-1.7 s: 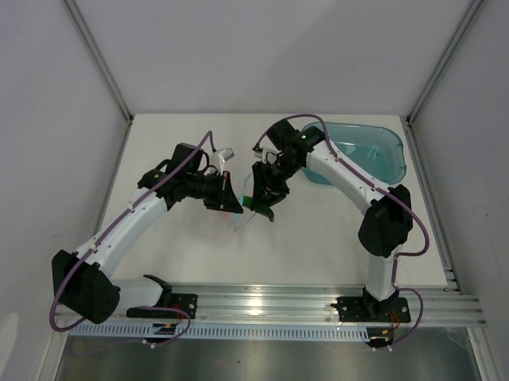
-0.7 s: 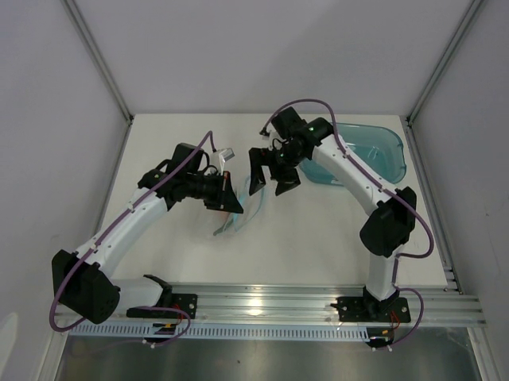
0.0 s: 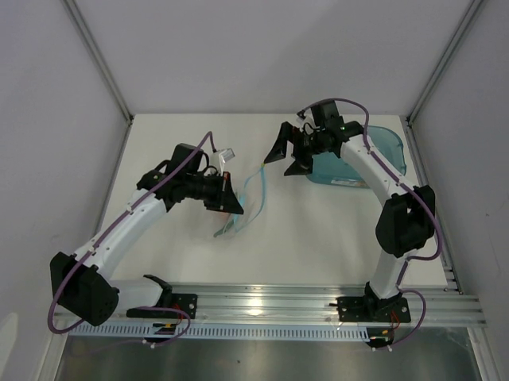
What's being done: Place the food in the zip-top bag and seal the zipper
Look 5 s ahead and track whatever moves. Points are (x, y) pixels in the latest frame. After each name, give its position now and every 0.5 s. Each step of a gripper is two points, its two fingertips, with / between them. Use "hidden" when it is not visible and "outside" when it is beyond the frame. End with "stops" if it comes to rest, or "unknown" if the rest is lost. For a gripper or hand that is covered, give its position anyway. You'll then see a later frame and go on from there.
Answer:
clear zip-top bag with blue zipper: (239, 205) (239, 208) (240, 208) (242, 209) (245, 208) (248, 206) (249, 205) (249, 206) (241, 212) (240, 224) (242, 229)
green chili pepper: (229, 222) (230, 224) (230, 223) (236, 221) (249, 218) (253, 213) (254, 212) (251, 218) (247, 230) (250, 245) (253, 251)
pinkish-brown egg: (225, 216) (226, 218) (226, 217) hidden hidden hidden (247, 207) (243, 208) (253, 221) (260, 231) (264, 238)
robot's left gripper: (243, 212)/(243, 212) (244, 214)/(244, 214) (243, 215)/(243, 215) (230, 196)/(240, 201) (249, 169)/(270, 185) (254, 162)/(278, 181) (256, 172)/(280, 188) (264, 188)/(267, 189) (255, 192)/(255, 192) (254, 205)/(254, 205) (259, 213)/(259, 213)
robot's right gripper: (265, 162)/(284, 174) (257, 166)/(268, 173) (258, 175)/(259, 176) (257, 166)/(258, 166) (265, 162)/(265, 162) (267, 160)/(268, 160) (266, 163)/(266, 163) (266, 166)/(268, 167) (264, 151)/(290, 162) (293, 154)/(322, 151) (306, 155)/(337, 150)

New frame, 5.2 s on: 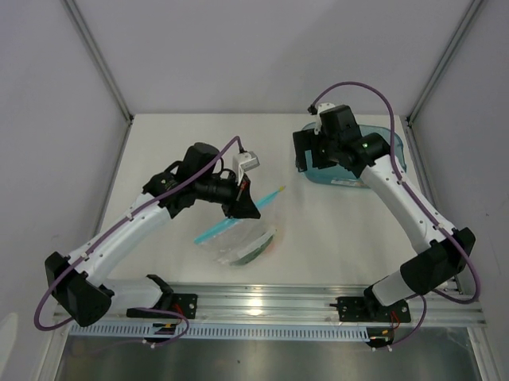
clear zip-top bag with blue zipper: (243, 230) (242, 233) (243, 236) (243, 235) (243, 234) (245, 228) (248, 220) (245, 220) (241, 221) stops
green chili pepper: (254, 252) (256, 255) (257, 258) (256, 257) (254, 257) (255, 250) (261, 240) (258, 240) (254, 240) stops
pinkish-brown egg: (265, 240) (266, 246) (268, 250) (266, 250) (266, 252) (269, 248) (275, 238) (271, 238) (267, 239) stops
cream-coloured egg: (274, 234) (277, 237) (279, 240) (278, 240) (277, 242) (281, 239) (287, 230) (283, 229) (278, 229) stops
robot's left gripper: (260, 215)/(260, 215) (260, 219)/(260, 219) (261, 220)/(261, 220) (262, 221)/(262, 221) (263, 220)/(263, 220) (263, 219)/(263, 219) (258, 201)/(265, 209) (256, 176)/(271, 187) (268, 178)/(275, 184) (273, 183)/(278, 187) (276, 188)/(278, 191)
robot's right gripper: (298, 163)/(326, 157) (288, 181)/(301, 172) (288, 194)/(290, 185) (279, 205)/(279, 200) (278, 209)/(278, 206) (280, 206)/(280, 206) (277, 204)/(277, 204) (274, 204)/(274, 204) stops

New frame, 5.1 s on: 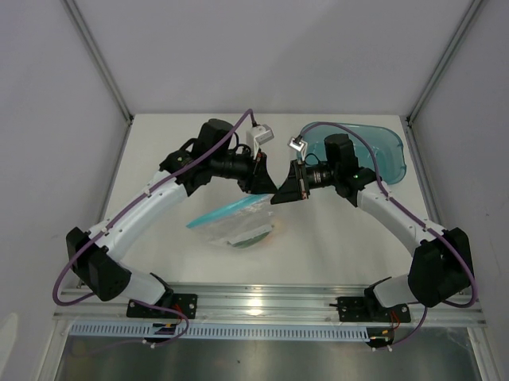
clear zip-top bag with blue zipper: (239, 221) (238, 221) (244, 223) (250, 231) (249, 234) (243, 234) (243, 233) (243, 233) (237, 236) stops
green chili pepper: (251, 240) (251, 240) (258, 239) (262, 236) (256, 240) (248, 246) (247, 246) (243, 248) (236, 252) stops
robot's left gripper: (276, 189)/(277, 191) (276, 189)/(276, 189) (276, 193)/(276, 193) (274, 195)/(274, 195) (273, 198)/(273, 198) (272, 199)/(272, 199) (271, 198)/(271, 198) (267, 201)/(267, 201) stops
robot's right gripper: (271, 201)/(271, 201) (270, 200)/(270, 200) (275, 198)/(275, 198) (276, 197)/(276, 197) (274, 194)/(274, 194) (274, 196)/(274, 195) (273, 195)/(273, 195) (278, 185)/(278, 185) (273, 197)/(276, 196) (269, 204)/(270, 202) (267, 206)/(267, 206)

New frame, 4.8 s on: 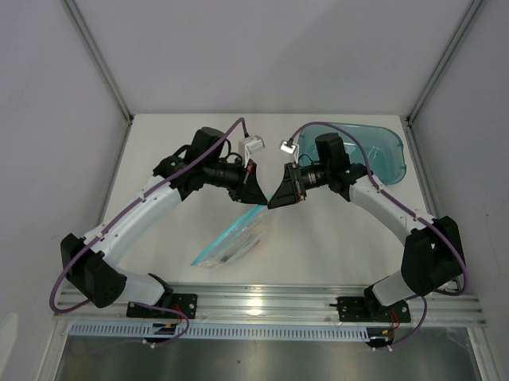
clear zip-top bag with blue zipper: (234, 236) (233, 234) (239, 234) (239, 235) (238, 237) (236, 239) (238, 236) (243, 228) (242, 224) (239, 229) (235, 233)
green chili pepper: (237, 252) (239, 251) (243, 249) (240, 250) (237, 252) (236, 254) (238, 251) (245, 245) (246, 242) (238, 247) (235, 248)
robot's left gripper: (267, 202)/(267, 202) (265, 200)/(265, 200) (264, 198)/(264, 198) (263, 202)/(263, 202) (262, 206)/(262, 206) (262, 207)/(262, 207) (260, 205)/(260, 205) (260, 204)/(260, 204) (255, 207)/(255, 207) (247, 217)/(247, 217) (248, 216)/(248, 216)
robot's right gripper: (267, 206)/(268, 205) (266, 204)/(266, 204) (268, 198)/(268, 198) (270, 198)/(271, 198) (267, 205)/(267, 204) (265, 206)/(266, 205) (265, 201)/(265, 201) (273, 192)/(273, 192) (278, 188)/(278, 188) (279, 184)/(280, 184) (263, 198)/(265, 196)

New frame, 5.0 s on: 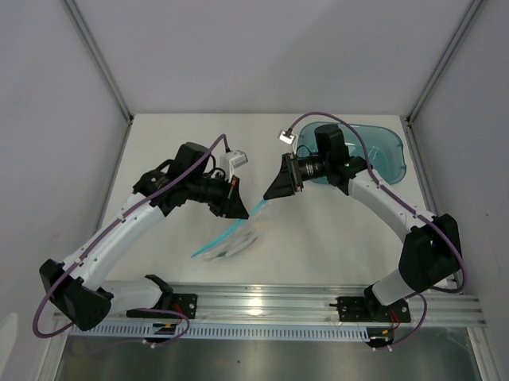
clear zip-top bag with blue zipper: (235, 233) (234, 234) (233, 235) (236, 232) (242, 224) (246, 218) (249, 216) (252, 214) (256, 211) (257, 210) (243, 196)
green chili pepper: (235, 248) (236, 248) (238, 247) (246, 245) (251, 239) (255, 235) (258, 233) (261, 229) (263, 226) (264, 225) (247, 217)
pinkish-brown egg: hidden hidden hidden hidden (265, 234) (266, 232) (268, 229) (270, 226) (272, 223) (272, 222) (259, 217)
robot's left gripper: (248, 216)/(248, 216) (249, 215)/(249, 215) (249, 215)/(249, 215) (249, 212)/(249, 212) (246, 207)/(246, 207) (242, 207)/(242, 207) (235, 212)/(235, 212) (230, 215)/(230, 215) (227, 217)/(227, 217) (225, 220)/(225, 220) (190, 193)/(218, 200)
robot's right gripper: (264, 196)/(265, 194) (260, 205)/(260, 204) (259, 208)/(260, 207) (258, 208)/(258, 208) (264, 198)/(264, 198) (267, 193)/(267, 193) (271, 190)/(271, 190) (274, 186)/(274, 186) (278, 184)/(278, 184) (276, 185)/(276, 185) (265, 172)/(265, 172)

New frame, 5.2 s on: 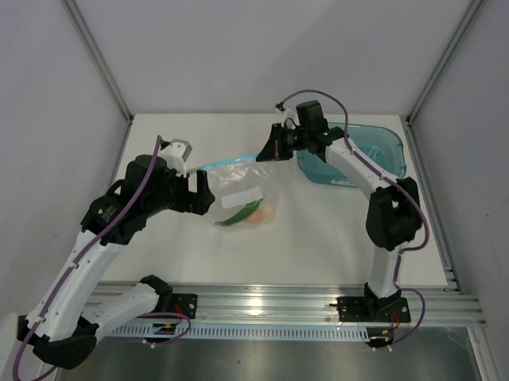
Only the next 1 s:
green chili pepper: (240, 214) (226, 204) (228, 201)
pinkish-brown egg: (254, 215) (236, 204) (233, 196)
cream-coloured egg: (266, 212) (251, 210) (251, 203)
robot's left gripper: (184, 190)/(213, 197) (183, 199)/(211, 205) (191, 208)/(218, 213)
robot's right gripper: (258, 160)/(258, 160) (253, 157)/(253, 157) (251, 154)/(269, 159)

